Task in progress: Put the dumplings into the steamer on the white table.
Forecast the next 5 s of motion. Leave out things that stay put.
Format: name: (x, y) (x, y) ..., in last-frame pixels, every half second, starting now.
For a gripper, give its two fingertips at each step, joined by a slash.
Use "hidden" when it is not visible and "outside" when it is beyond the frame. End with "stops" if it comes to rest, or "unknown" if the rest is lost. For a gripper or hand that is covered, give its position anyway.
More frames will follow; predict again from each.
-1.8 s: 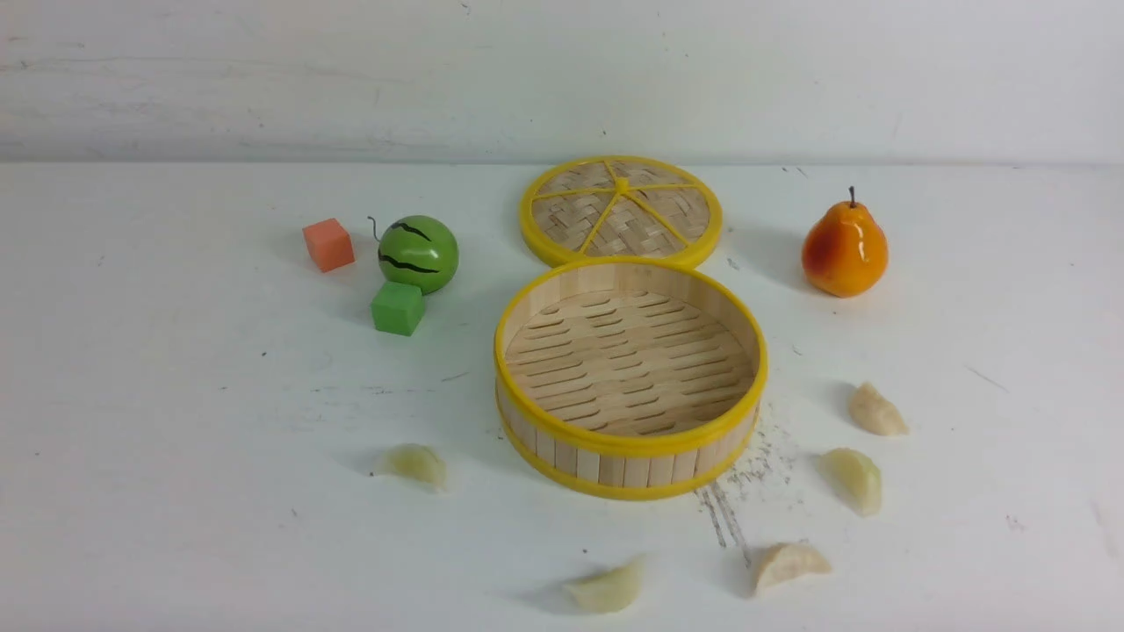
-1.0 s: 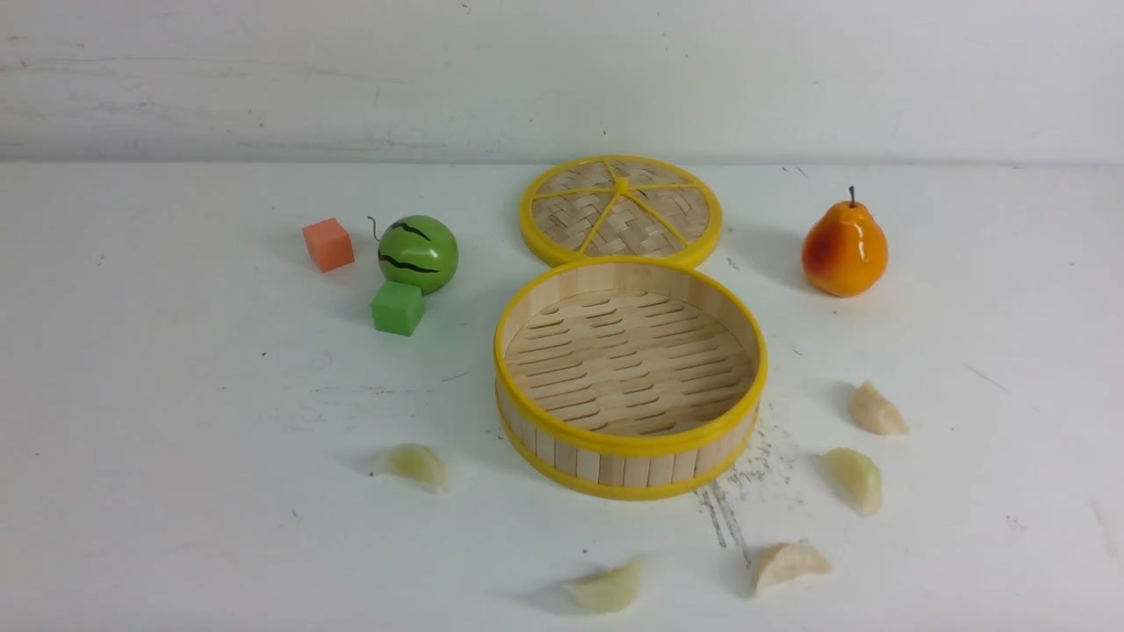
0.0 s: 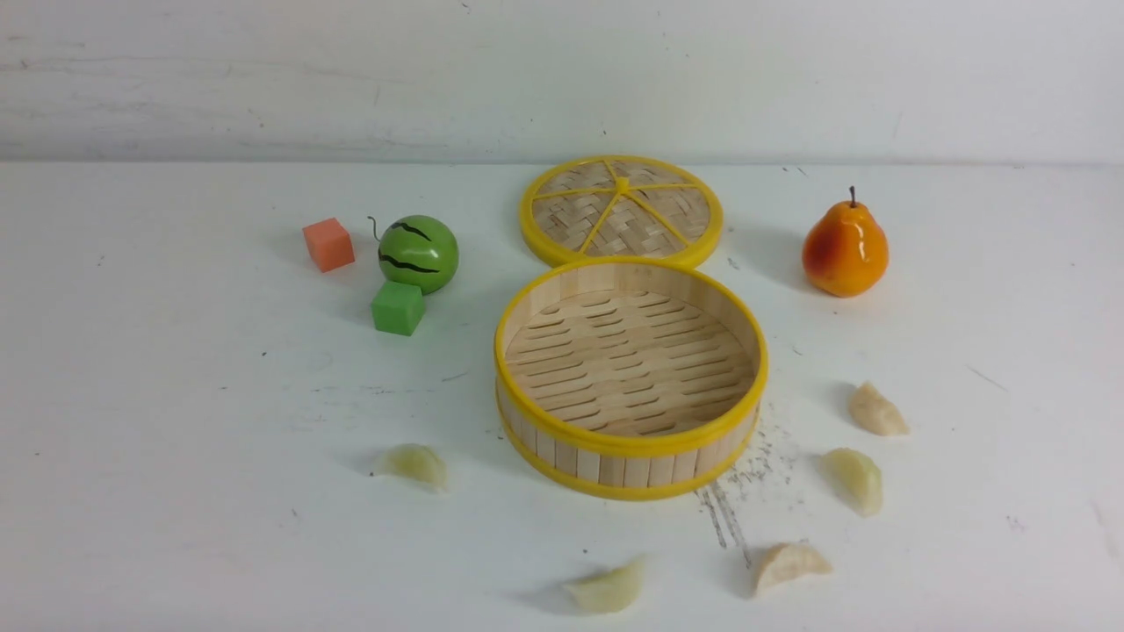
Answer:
pale green dumpling: (416, 465) (416, 465) (416, 465) (416, 465) (416, 465) (416, 465) (418, 460) (549, 342) (652, 305) (669, 345) (673, 344)
robot's left gripper: outside outside/(58, 609) (50, 583)/(28, 550) (105, 491)/(105, 491) (243, 477)/(269, 480) (387, 473)/(474, 440) (414, 474)/(465, 451) (508, 288)/(538, 287) (672, 308)/(699, 310) (654, 342)/(709, 347) (624, 213)/(710, 233)
robot's right gripper: outside outside outside outside (946, 511)/(947, 510) (954, 521)/(956, 519) (971, 521)/(973, 518) (968, 514)/(972, 510) (1053, 583)/(1059, 577) outside outside

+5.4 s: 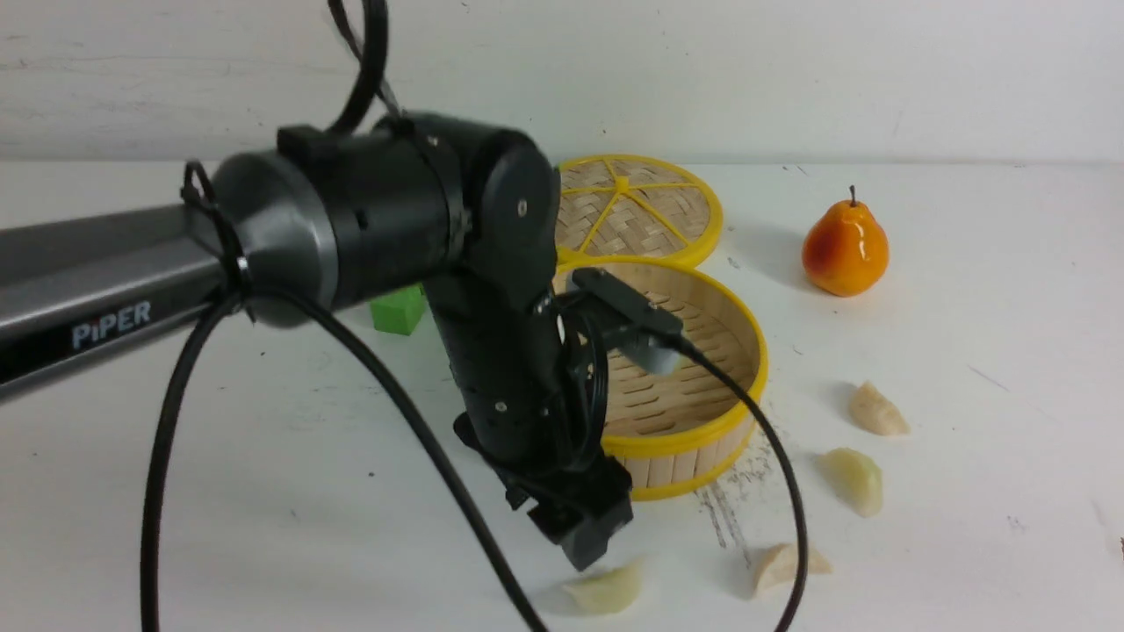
pale green dumpling: (606, 588) hidden hidden hidden (608, 344) (616, 343) (618, 341) (618, 341) (618, 341) (618, 341) hidden
cream dumpling: (789, 564) (789, 564) (789, 564) (789, 564) (789, 564) (789, 564) (789, 564) (785, 565) (750, 533) (612, 357) (572, 374)
robot's left gripper: (535, 492)/(590, 551) (577, 545)/(624, 603) (591, 566)/(619, 611) (635, 371)/(669, 389) (605, 342)/(637, 344) (574, 280)/(639, 286) (477, 135)/(477, 135) (277, 520)/(277, 520) (216, 586)/(216, 586) (125, 548)/(125, 548) outside
robot's right gripper: outside outside outside outside outside (1076, 559)/(1087, 547) (888, 536)/(889, 533) (776, 589)/(774, 505) (770, 585)/(767, 557) (591, 322)/(612, 304) (549, 384)/(571, 374)

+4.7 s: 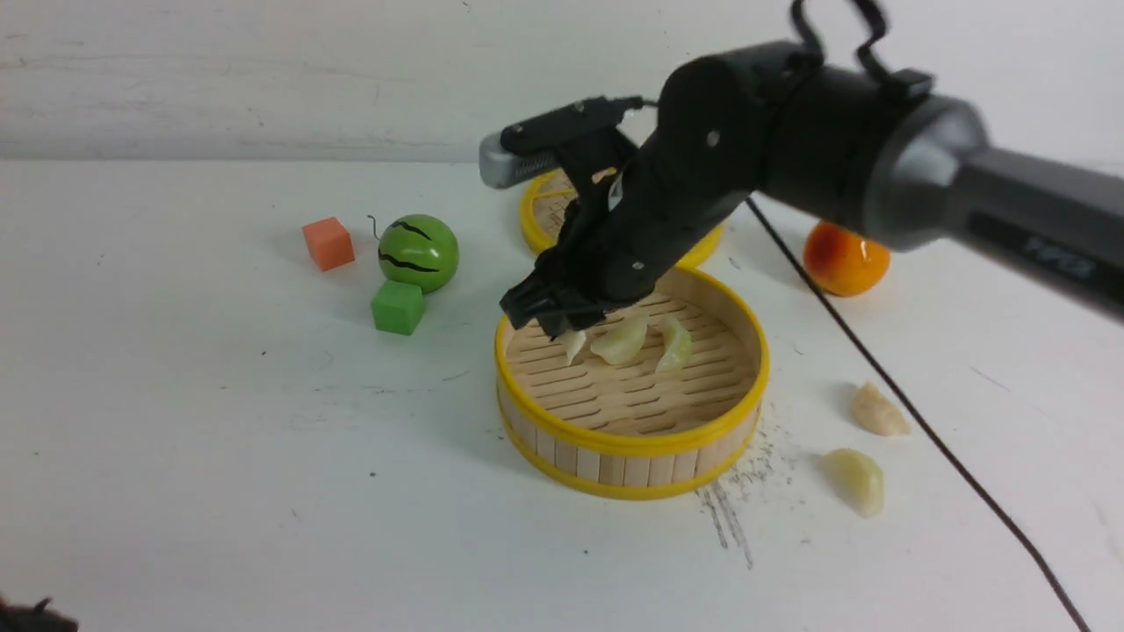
cream dumpling: (571, 337) (571, 384) (564, 374) stops
pale green dumpling: (854, 478) (854, 478) (854, 478) (854, 478) (869, 467) (739, 411) (639, 397) (625, 409) stops
cream dumpling: (876, 411) (876, 411) (876, 411) hidden hidden (876, 411) (876, 411) (876, 411) (872, 404) (849, 367) (758, 353)
robot's right gripper: (543, 322)/(567, 311) (552, 371)/(584, 358) (645, 308)/(712, 265) (835, 475)/(904, 447) (831, 486)/(863, 475) (717, 326)/(749, 313) (612, 420)/(642, 406) (743, 288)/(819, 257) (860, 403)/(918, 387) (856, 422)/(878, 416) (694, 315)/(717, 305)

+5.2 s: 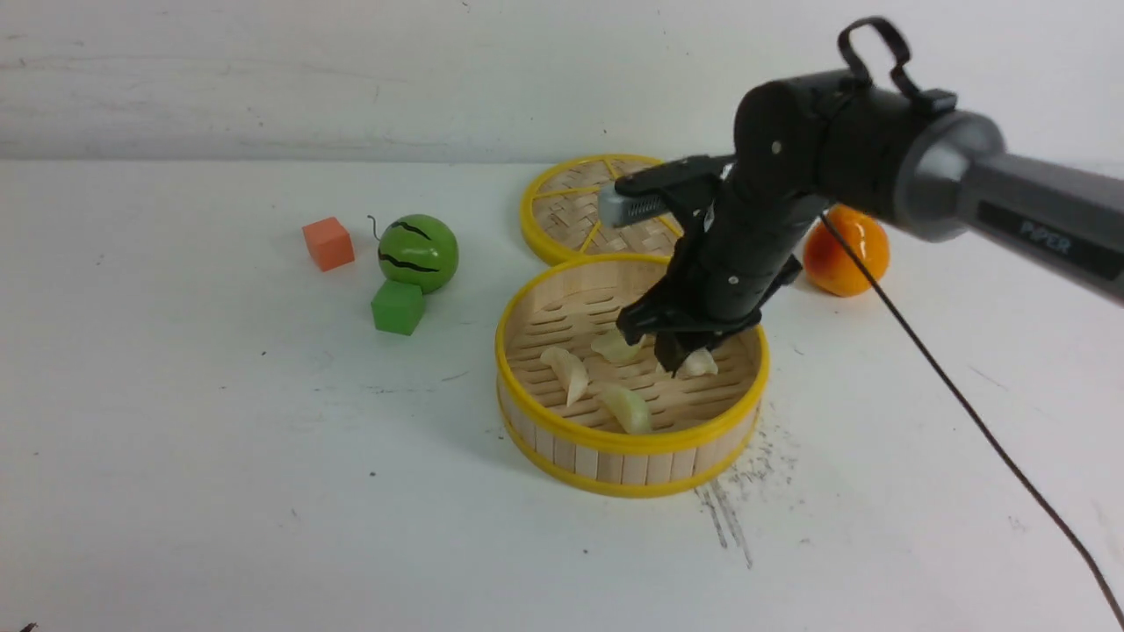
cream dumpling: (694, 358) (690, 389) stops
robot's right gripper: (666, 358)/(689, 349) (659, 399)/(703, 383) (702, 182)/(725, 175) (910, 191)/(910, 191) (1019, 363)/(1019, 362) (1066, 388)/(1066, 388) outside outside outside stops

